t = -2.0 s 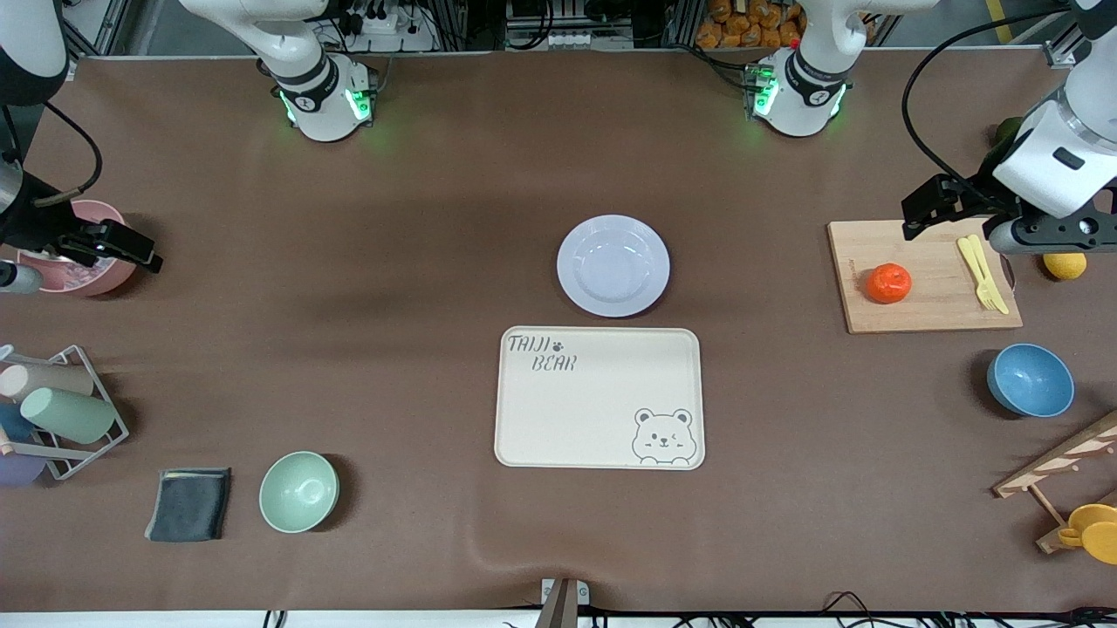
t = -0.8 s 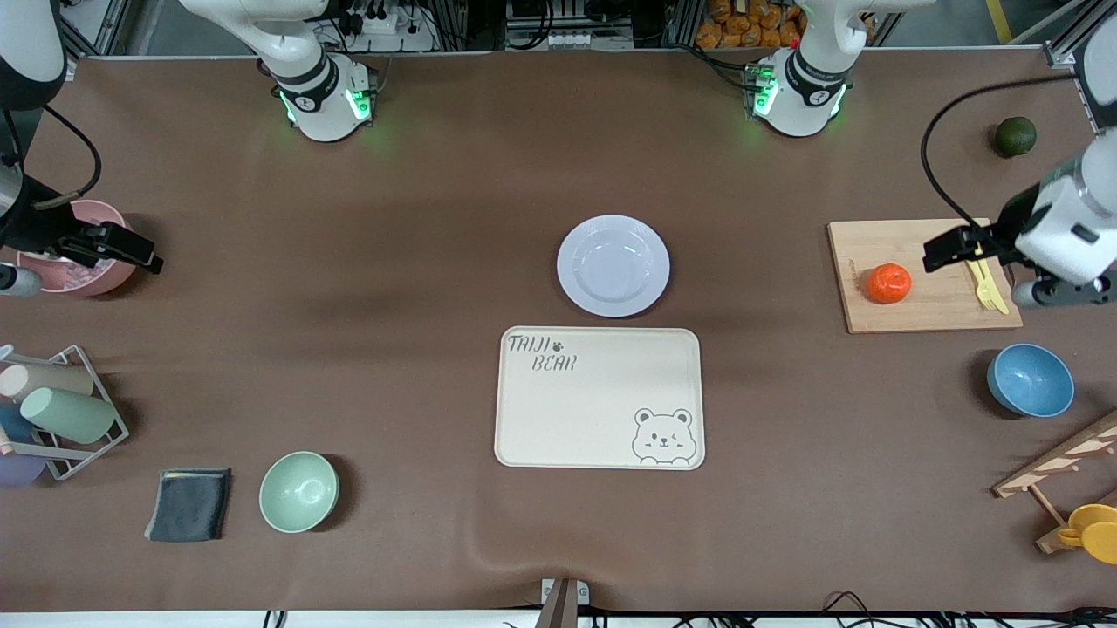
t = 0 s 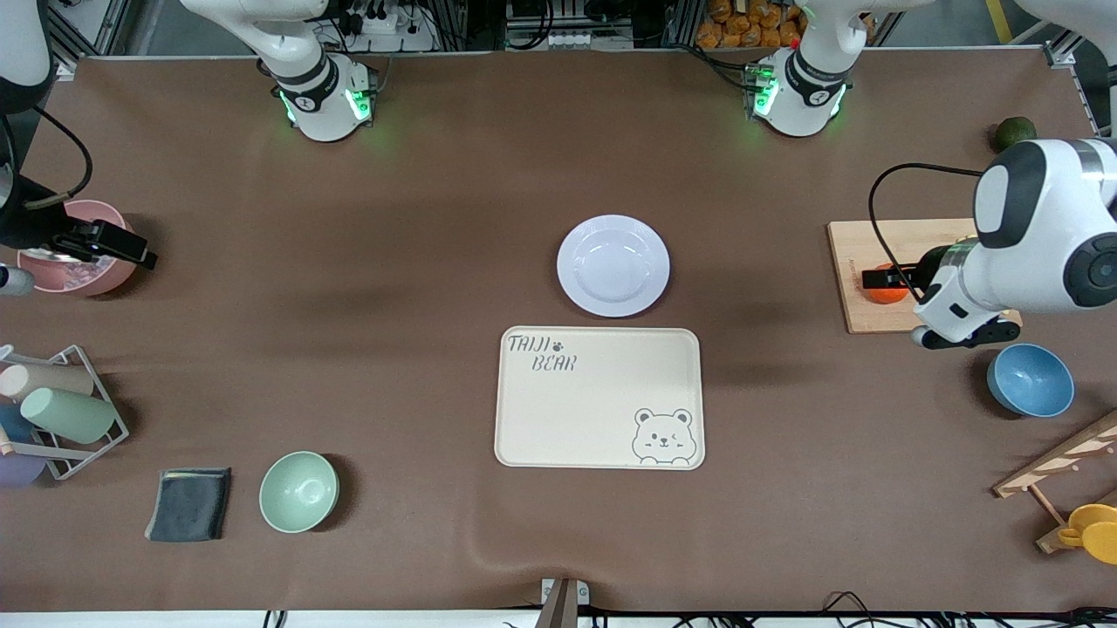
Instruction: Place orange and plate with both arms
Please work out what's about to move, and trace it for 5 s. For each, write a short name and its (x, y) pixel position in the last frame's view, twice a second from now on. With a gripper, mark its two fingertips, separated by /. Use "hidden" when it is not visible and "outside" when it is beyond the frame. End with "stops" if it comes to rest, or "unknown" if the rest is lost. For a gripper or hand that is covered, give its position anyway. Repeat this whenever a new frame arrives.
orange: (888, 283) (888, 283) (888, 283) (888, 283) (886, 284) (879, 285) (857, 287) (805, 284) (735, 277) hidden (616, 276)
robot's left gripper: (868, 277)/(923, 271) (859, 284)/(908, 276) (868, 280)/(916, 273) (867, 281)/(913, 273) (869, 280)/(916, 274) (867, 283)/(906, 279) (864, 293)/(901, 293) (794, 282)/(834, 282) (661, 262)/(698, 259) (602, 257)/(636, 254) (592, 270)/(629, 266)
robot's right gripper: (93, 255)/(151, 263) (98, 254)/(156, 261) (100, 254)/(157, 261) (105, 256)/(161, 263) (126, 262)/(179, 268) (150, 268)/(198, 274) (215, 271)/(250, 278) (281, 282)/(307, 288) (332, 287)/(346, 289) (376, 294)/(389, 291) (434, 292)/(447, 288)

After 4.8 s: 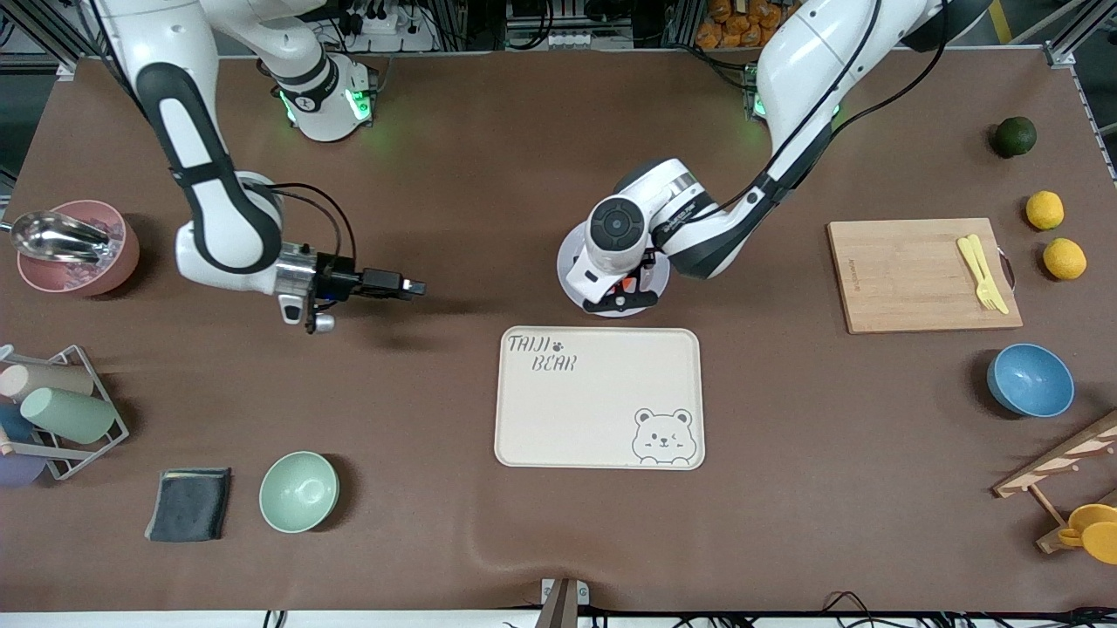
orange: (616, 276) hidden (609, 272) (609, 272) (609, 272) (609, 272) (615, 280) (627, 286) (641, 281) (643, 294) (625, 346)
white plate: (613, 265) (613, 265) (613, 265) (613, 265) (613, 265) (613, 265) (616, 266) (624, 265) (635, 262) (637, 277) (621, 329)
robot's left gripper: (596, 269)/(629, 265) (592, 278)/(637, 271) (661, 318)/(712, 307) (736, 330)/(791, 322) (780, 307)/(838, 305) (868, 263)/(934, 263) (892, 237)/(962, 236) (901, 220)/(973, 219) (909, 220)/(982, 219) (929, 222)/(1002, 219) (924, 221)/(999, 220)
robot's right gripper: (413, 294)/(426, 289) (458, 288)/(470, 284) (511, 273)/(522, 269) (532, 274)/(542, 270) (560, 275)/(571, 272) (564, 276)/(574, 273) (568, 275)/(573, 273) (576, 279)/(577, 278) (591, 273)/(592, 273) (590, 282)/(591, 282) (558, 357)/(559, 357)

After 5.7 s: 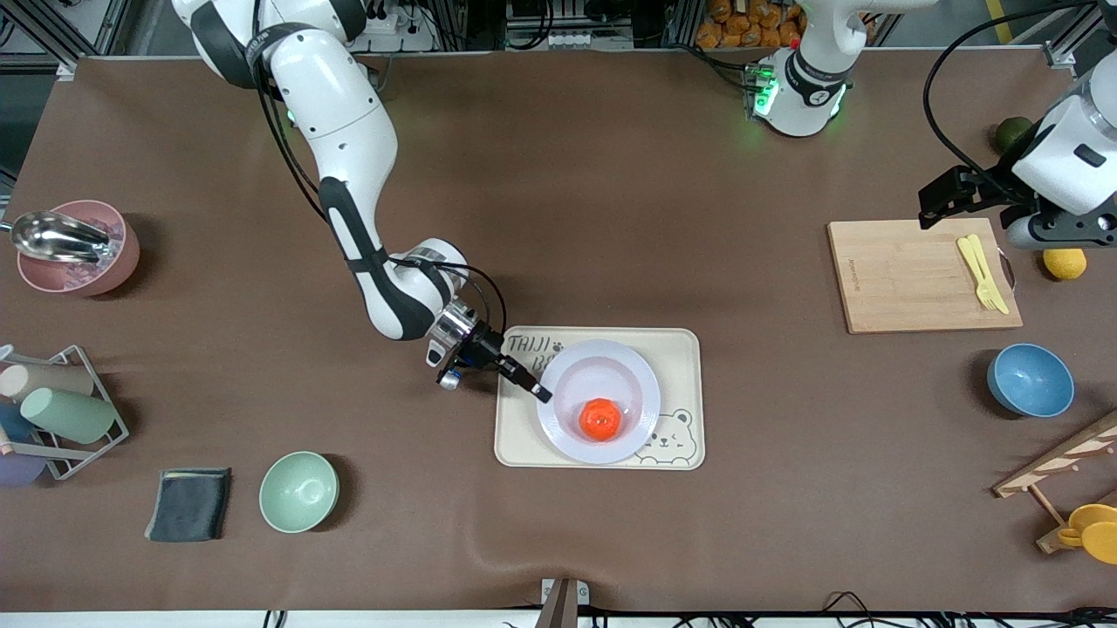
robot's right gripper: (550, 398)/(550, 399) (548, 397)/(550, 398) (541, 396)/(547, 400) (530, 394)/(538, 402) (510, 403)/(519, 411) (476, 398)/(486, 407) (368, 371)/(380, 379) (235, 324)/(260, 326) (148, 292)/(190, 290) (122, 236)/(170, 235) (115, 235)/(169, 232)

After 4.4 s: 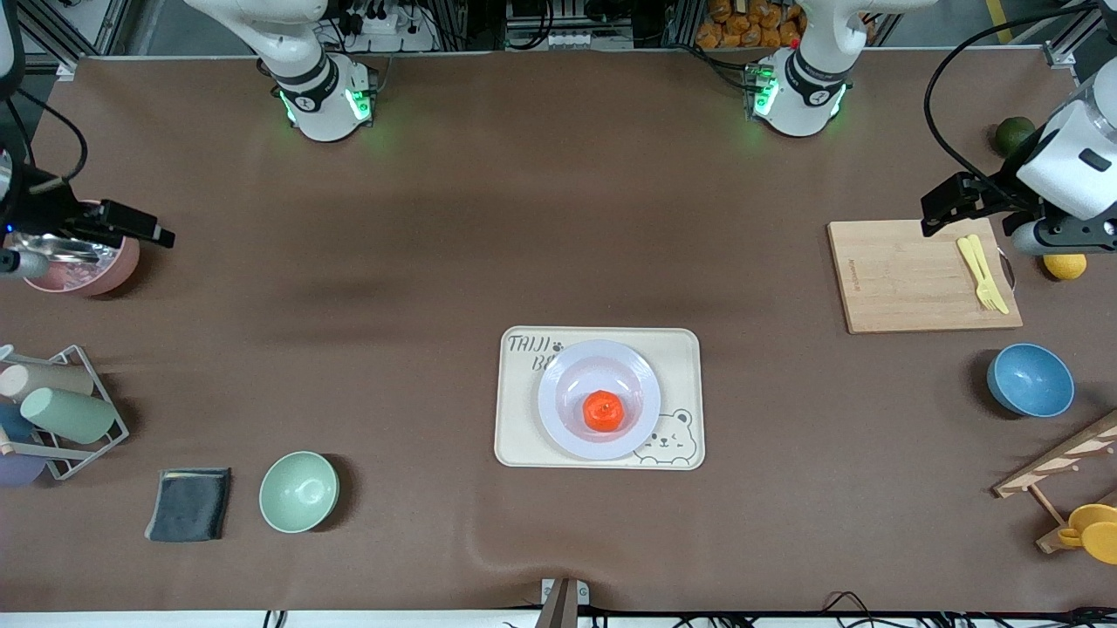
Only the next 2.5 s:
robot's right gripper: (124, 244)/(172, 244) (113, 232)/(165, 230) (110, 242)/(169, 241) (96, 259)/(155, 260) stops

